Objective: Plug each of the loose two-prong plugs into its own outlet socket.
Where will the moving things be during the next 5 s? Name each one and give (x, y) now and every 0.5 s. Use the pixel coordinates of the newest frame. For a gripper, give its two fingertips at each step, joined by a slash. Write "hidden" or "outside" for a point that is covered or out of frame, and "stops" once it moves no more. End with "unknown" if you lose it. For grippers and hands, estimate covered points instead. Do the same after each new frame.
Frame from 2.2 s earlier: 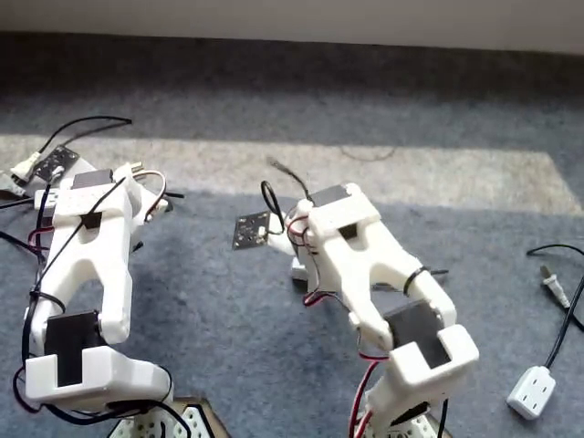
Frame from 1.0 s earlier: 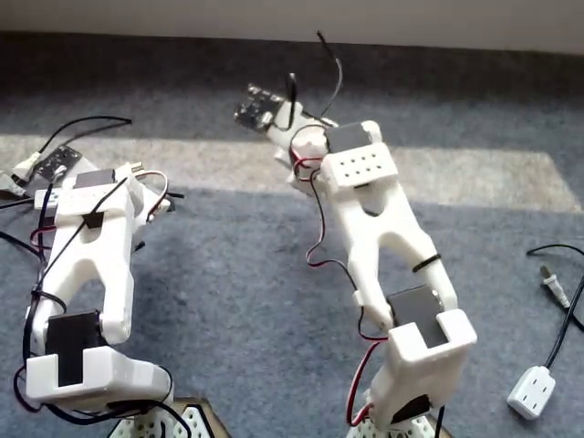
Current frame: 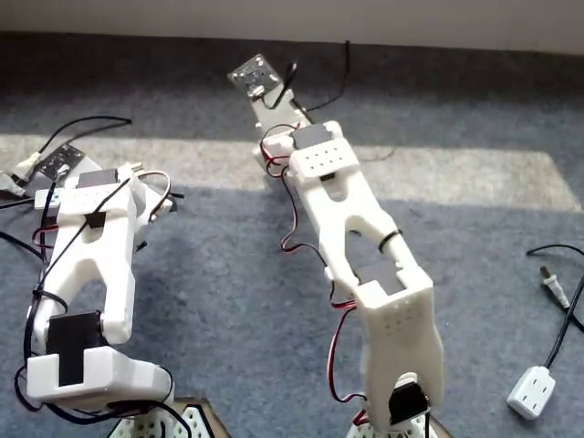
right gripper: (260, 153)/(279, 140) (258, 157)/(288, 139) (361, 175)/(402, 165) (489, 245)/(528, 253) (529, 337)/(564, 360) (518, 373)/(550, 397) (518, 378)/(547, 397) (507, 366)/(534, 381) (478, 329)/(504, 340) (449, 292)/(474, 299) (357, 253)/(382, 251)

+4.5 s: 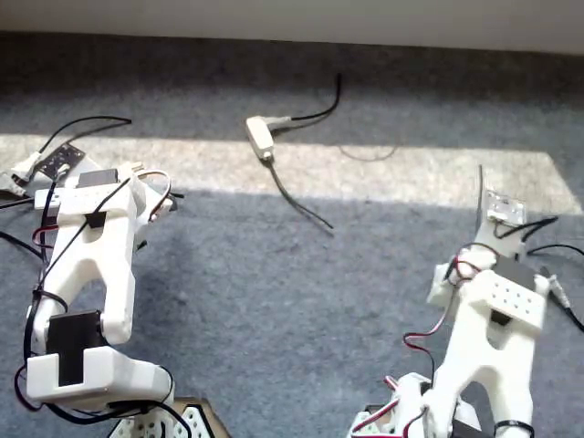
left gripper: (102, 248)/(142, 244) (102, 248)/(142, 244) (102, 248)/(142, 244) (102, 248)/(142, 244) (102, 248)/(142, 244) (102, 248)/(142, 244) (75, 232)/(112, 224) (41, 212)/(74, 200) (11, 183)/(41, 165) (1, 185)/(20, 171) (5, 181)/(19, 171)
right gripper: (449, 292)/(474, 299) (357, 253)/(382, 251) (294, 233)/(320, 224) (276, 241)/(302, 229) (274, 245)/(303, 230) (295, 240)/(330, 225) (330, 253)/(366, 243) (368, 270)/(403, 267) (376, 275)/(411, 273) stops

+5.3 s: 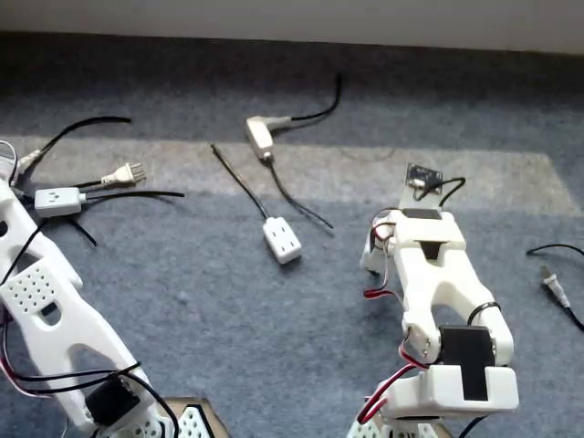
white two-prong plug with black cord: (123, 173) (123, 173) (123, 173) (140, 162) (133, 179) stops
left gripper: (9, 177)/(20, 170) (5, 179)/(10, 172) (0, 181)/(0, 175) (36, 128)/(47, 126) (71, 99)/(82, 99) (101, 144)/(112, 147) (150, 247)/(161, 251) (176, 300)/(186, 305) (178, 315)/(188, 322) (174, 318)/(182, 325) (167, 318)/(176, 325)

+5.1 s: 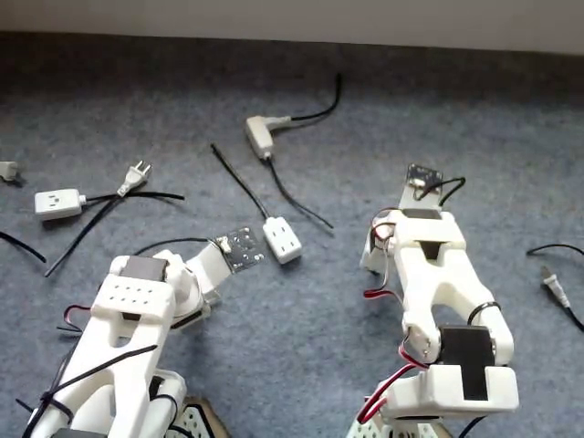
white two-prong plug with black cord: hidden hidden hidden (298, 251) (315, 254) (320, 260) (320, 261) (318, 262) (317, 263) (317, 255) (318, 267)
left gripper: (166, 318)/(174, 325) (169, 316)/(177, 323) (209, 263)/(219, 270) (286, 253)/(298, 261) (303, 256)/(319, 265) (308, 262)/(325, 270) (308, 262)/(325, 271) (309, 262)/(324, 271) (310, 262)/(322, 270) (308, 256)/(320, 265) (312, 262)/(323, 272)
right gripper: (376, 275)/(411, 273) (376, 275)/(411, 273) (376, 275)/(411, 273) (379, 274)/(412, 273) (387, 266)/(416, 267) (414, 227)/(432, 229) (354, 236)/(362, 233) (335, 242)/(343, 239) (333, 246)/(341, 243) (347, 247)/(354, 244) (333, 244)/(339, 242)

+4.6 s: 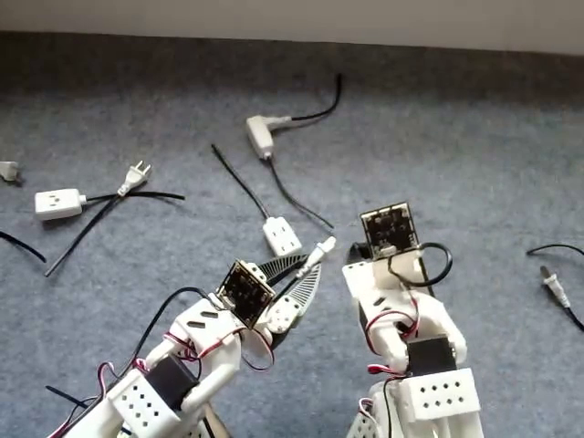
white two-prong plug with black cord: (317, 255) (319, 270) (319, 273) (319, 263) (304, 249) hidden hidden (272, 209) (282, 224) (281, 234) (281, 241)
left gripper: (308, 256)/(320, 265) (312, 264)/(324, 274) (315, 266)/(325, 277) (313, 261)/(324, 271) (295, 250)/(307, 260) (263, 229)/(276, 238) (248, 195)/(259, 203) (265, 201)/(276, 208) (274, 218)/(285, 224) (273, 227)/(285, 232) (273, 234)/(285, 238)
right gripper: (349, 246)/(355, 244) (329, 244)/(335, 241) (325, 238)/(331, 235) (382, 212)/(387, 210) (431, 201)/(436, 200) (439, 204)/(444, 204) (417, 210)/(422, 209) stops

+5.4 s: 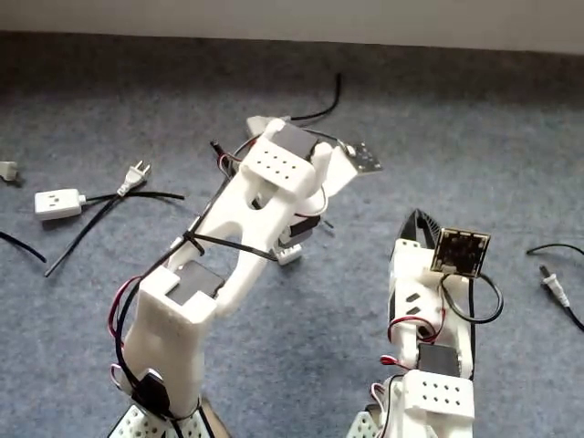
left gripper: (274, 238)/(286, 241) (276, 242)/(288, 245) (275, 246)/(288, 249) (280, 227)/(305, 236) (287, 204)/(325, 221) (280, 132)/(338, 155) (124, 63)/(188, 61) (50, 131)/(109, 117) (53, 176)/(110, 164) (57, 180)/(113, 170) (57, 180)/(113, 168)
right gripper: (414, 210)/(419, 209) (414, 210)/(419, 209) (414, 210)/(419, 209) (414, 210)/(419, 209) (414, 210)/(419, 209) (414, 210)/(419, 209) (415, 210)/(424, 210) (384, 226)/(410, 228) (325, 256)/(359, 249) (276, 278)/(311, 259) (271, 266)/(306, 248)

